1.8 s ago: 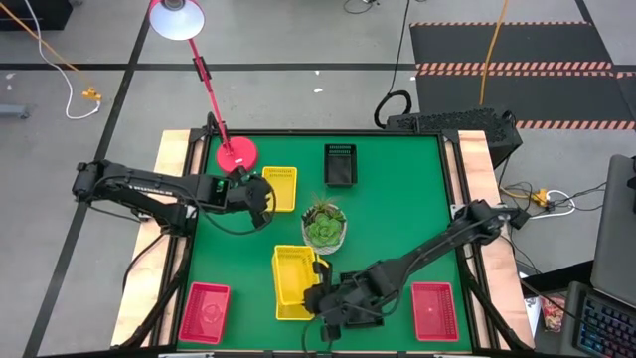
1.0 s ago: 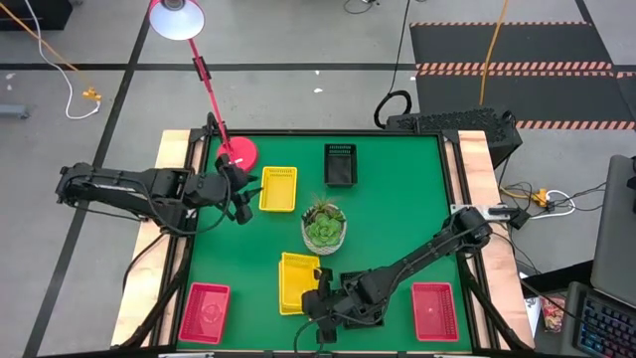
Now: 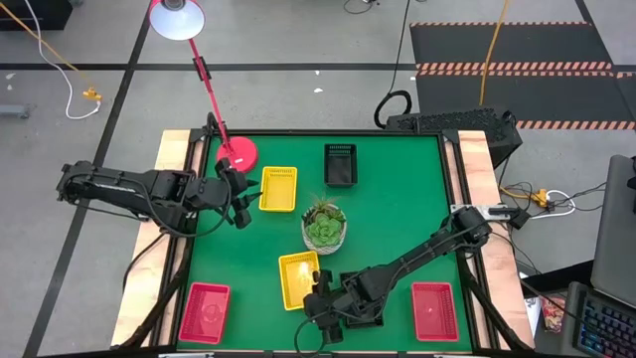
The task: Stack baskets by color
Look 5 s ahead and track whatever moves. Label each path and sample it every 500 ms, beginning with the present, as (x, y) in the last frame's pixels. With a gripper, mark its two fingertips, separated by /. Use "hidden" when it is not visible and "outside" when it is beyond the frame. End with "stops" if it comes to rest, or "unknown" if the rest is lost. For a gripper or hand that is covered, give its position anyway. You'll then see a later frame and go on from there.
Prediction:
yellow basket: (300, 280) (302, 281) (299, 280) (282, 271) (268, 238) (275, 183) (275, 173) (276, 177) (278, 181) stops
yellow basket: (300, 282) (302, 282) (299, 281) (282, 272) (268, 239) (275, 184) (275, 174) (276, 178) (278, 182) stops
robot's left gripper: (260, 184)/(263, 193) (260, 188)/(264, 197) (261, 189)/(264, 198) (262, 199)/(264, 209) (255, 233)/(252, 246) (240, 252)/(236, 265) (240, 253)/(237, 267) (242, 255)/(239, 269) (244, 253)/(241, 266) (246, 247)/(244, 260) (246, 246)/(244, 259)
robot's right gripper: (307, 319)/(305, 303) (310, 312)/(308, 300) (297, 304)/(296, 301) (280, 297)/(280, 296) (263, 258)/(263, 258) (265, 201)/(265, 200) (265, 190)/(265, 190) (269, 191)/(269, 190) (271, 200)/(271, 194) (262, 204)/(265, 187) (316, 160)/(321, 145)

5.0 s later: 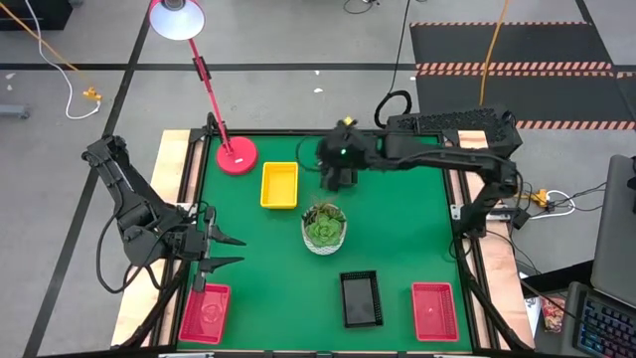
black basket: (341, 164) (341, 164) (346, 163) (351, 161) (356, 160) (364, 202) (361, 259) (362, 288) (368, 292) stops
robot's left gripper: (246, 246)/(244, 259) (246, 246)/(245, 259) (249, 245)/(247, 258) (249, 244)/(248, 257) (249, 244)/(248, 257) (249, 243)/(248, 256) (250, 240)/(249, 253) (254, 231)/(254, 244) (257, 226)/(258, 239) stops
robot's right gripper: (316, 160)/(321, 145) (348, 182)/(351, 168) (347, 188)/(349, 176) (345, 190)/(346, 180) (356, 180)/(356, 180) (376, 214)/(376, 214) (375, 296)/(375, 296) (366, 320)/(366, 320) (375, 322)/(375, 321) (375, 331)/(376, 318) (368, 334)/(369, 321)

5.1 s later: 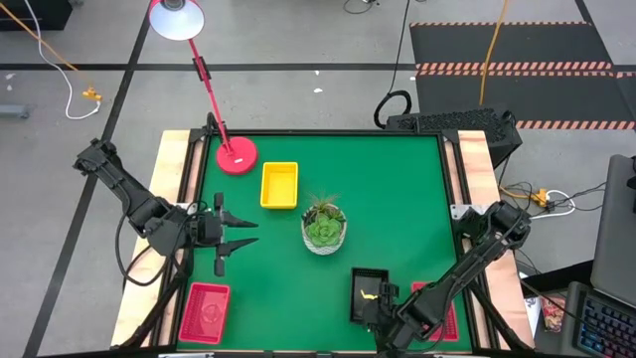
black basket: (370, 295) (374, 271) (382, 232) stops
black basket: (370, 297) (374, 271) (382, 233) stops
pink basket: (434, 311) (434, 311) (434, 311) (434, 311) (434, 311) (435, 311) (435, 309) (396, 301) (369, 302) (362, 304) (362, 304)
robot's right gripper: (370, 331)/(371, 318) (369, 297)/(370, 285) (376, 256)/(376, 250) (379, 258)/(381, 248) (417, 304)/(418, 294) (428, 312)/(430, 302) (423, 314)/(425, 305) (380, 305)/(380, 295) (350, 311)/(348, 300) (366, 302)/(367, 291) (379, 296)/(379, 284)

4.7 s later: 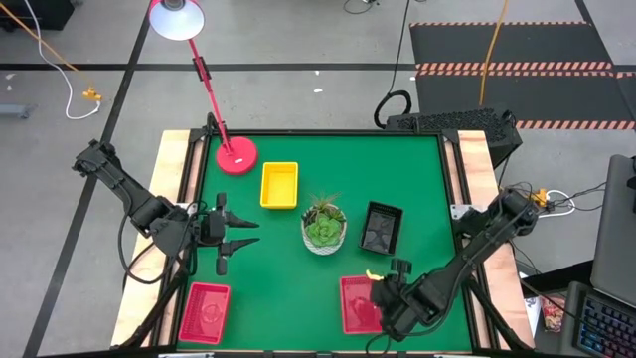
pink basket: (362, 304) (362, 304) (364, 303) (365, 311) (327, 323) (288, 311) (268, 291) (259, 266) (258, 249) stops
robot's left gripper: (260, 227)/(260, 239) (260, 227)/(261, 239) (260, 229)/(260, 242) (271, 246)/(270, 259) (267, 256)/(266, 270) (246, 240)/(248, 253) (238, 270)/(237, 284) (250, 276)/(247, 287) (256, 283)/(252, 294) (257, 273)/(253, 284) (251, 268)/(248, 278)
robot's right gripper: (380, 300)/(382, 289) (368, 289)/(368, 274) (362, 286)/(361, 270) (357, 286)/(356, 285) (319, 295)/(319, 294) (287, 270)/(287, 270) (263, 254)/(263, 253) (264, 237)/(265, 237) (264, 221)/(264, 220) (265, 225)/(265, 224) (263, 229)/(263, 229)

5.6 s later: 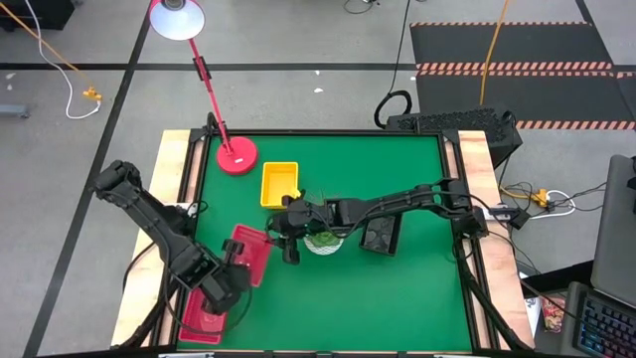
pink basket: (246, 255) (223, 272) (204, 293) (209, 306) (214, 307) (215, 308) (216, 307) (232, 287) (250, 263) (263, 244) (267, 230)
pink basket: (205, 312) (205, 312) (205, 312) (208, 311) (213, 309) (215, 309) (216, 308) (232, 288) (250, 264) (263, 245) (267, 231)
robot's left gripper: (239, 282)/(239, 282) (218, 295)/(218, 295) (198, 322)/(198, 322) (204, 333)/(204, 333) (214, 336)/(213, 341) (219, 332)/(218, 339) (220, 301)/(219, 307) (235, 277)/(234, 282) (258, 247)/(258, 252) (278, 228)/(278, 233) (276, 214)/(276, 219)
robot's right gripper: (264, 238)/(264, 227) (271, 249)/(271, 233) (275, 248)/(275, 233) (275, 248)/(275, 233) (275, 248)/(275, 233) (275, 248)/(275, 233) (279, 266)/(277, 249) (323, 281)/(322, 264) (354, 278)/(358, 262) (379, 262)/(385, 247) (385, 258)/(391, 244)

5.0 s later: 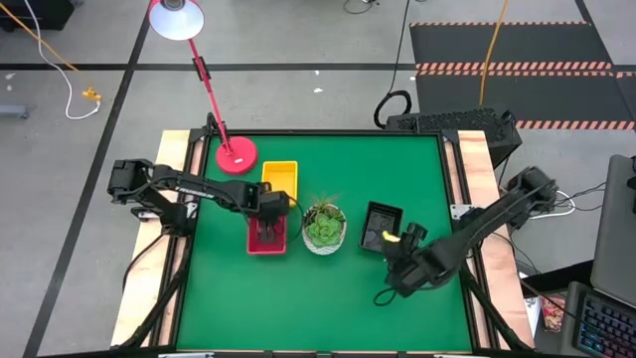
black basket: (382, 228) (382, 228) (382, 228) (382, 228) (381, 216) (368, 196) (357, 180) (351, 177) (347, 175) stops
black basket: (382, 229) (382, 229) (382, 229) (382, 229) (381, 217) (368, 197) (357, 181) (351, 178) (347, 176) stops
robot's left gripper: (276, 214)/(276, 219) (276, 212)/(276, 216) (285, 207)/(285, 212) (274, 207)/(274, 212) (271, 217)/(271, 223) (278, 217)/(277, 223) (277, 203)/(276, 209) (275, 200)/(275, 206) (274, 194)/(274, 200) (252, 188)/(252, 195) (247, 202)/(247, 207)
robot's right gripper: (385, 258)/(391, 244) (382, 259)/(386, 245) (378, 256)/(381, 242) (379, 260)/(382, 245) (374, 242)/(375, 239) (367, 214)/(367, 213) (355, 195)/(355, 195) (349, 194)/(349, 193) (347, 196)/(348, 188) (365, 195)/(366, 186) (382, 210)/(383, 201)

